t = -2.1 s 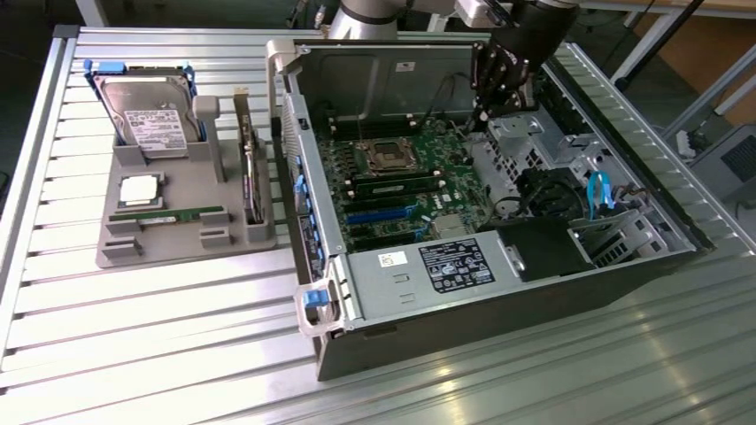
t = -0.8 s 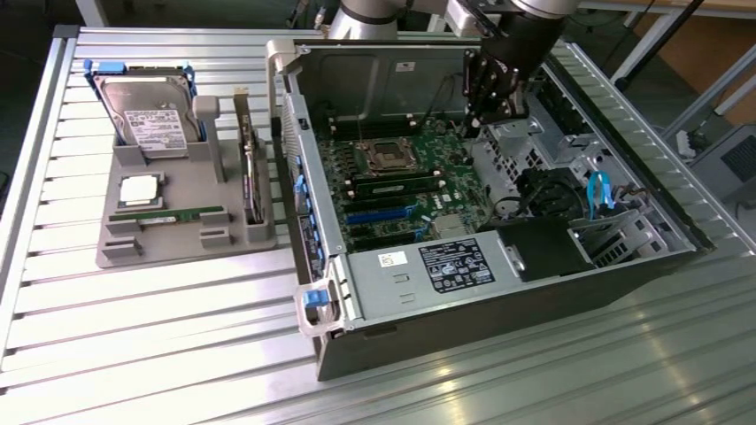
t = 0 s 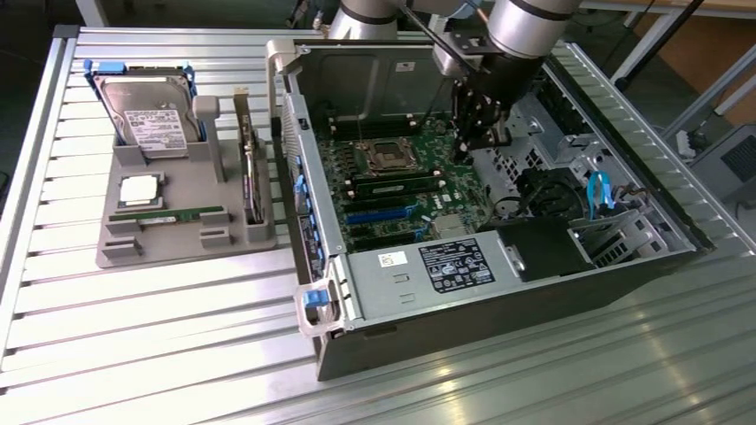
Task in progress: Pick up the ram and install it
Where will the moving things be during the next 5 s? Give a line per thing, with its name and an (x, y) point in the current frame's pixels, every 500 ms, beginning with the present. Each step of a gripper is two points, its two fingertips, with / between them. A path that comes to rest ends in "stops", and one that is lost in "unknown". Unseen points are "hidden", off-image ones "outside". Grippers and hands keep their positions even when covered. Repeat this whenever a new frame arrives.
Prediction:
gripper: (457, 156)/(457, 156) (452, 159)/(452, 159) (446, 162)/(446, 162) (446, 162)/(446, 162) (444, 166)/(444, 166) (439, 177)/(439, 177) stops

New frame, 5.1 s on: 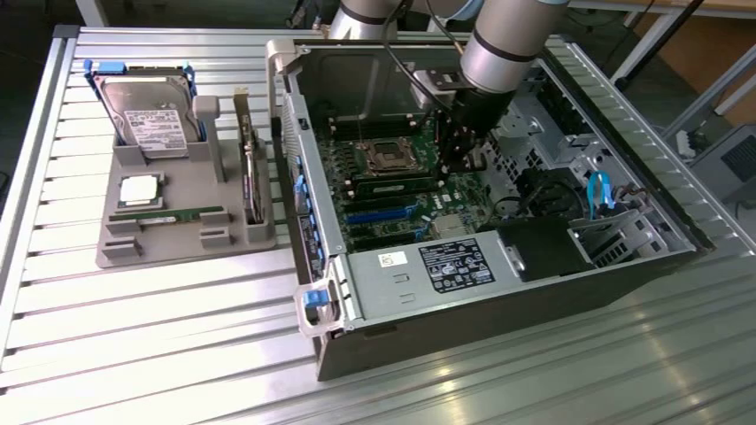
gripper: (439, 177)/(439, 177) (439, 176)/(439, 176) (444, 166)/(444, 166) (443, 164)/(443, 164) (428, 165)/(428, 165) (414, 167)/(414, 167) (404, 168)/(404, 168) (388, 169)/(388, 169) (383, 171)/(383, 171) (381, 176)/(381, 176) (378, 179)/(378, 179)

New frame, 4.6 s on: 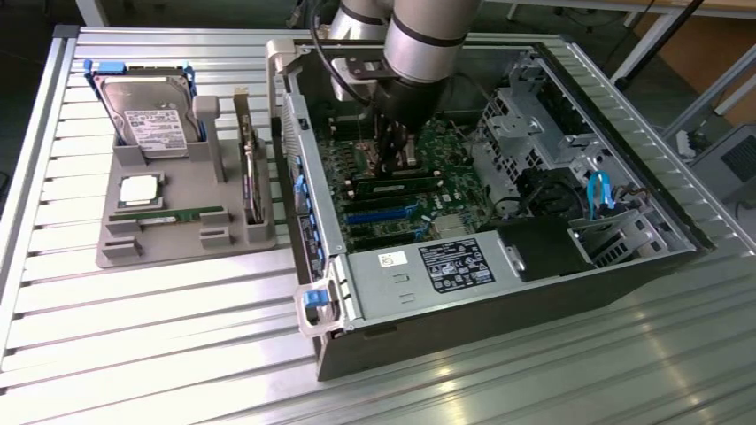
gripper: (380, 176)/(380, 176) (378, 179)/(378, 179) (377, 181)/(377, 181) (377, 182)/(377, 182) (377, 183)/(377, 183) (376, 185)/(376, 185) (376, 185)/(376, 185) (378, 180)/(378, 180) (383, 165)/(383, 165) (388, 150)/(388, 150) (392, 138)/(392, 138)

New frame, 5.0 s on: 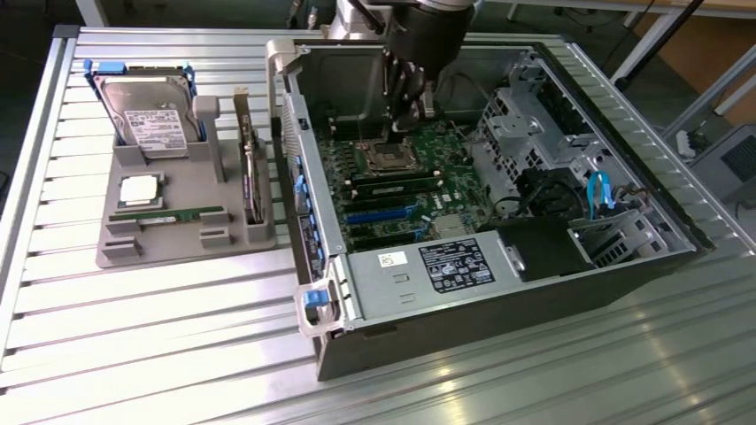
gripper: (392, 138)/(392, 138) (403, 138)/(403, 138) (423, 137)/(423, 137) (433, 136)/(433, 136) stops

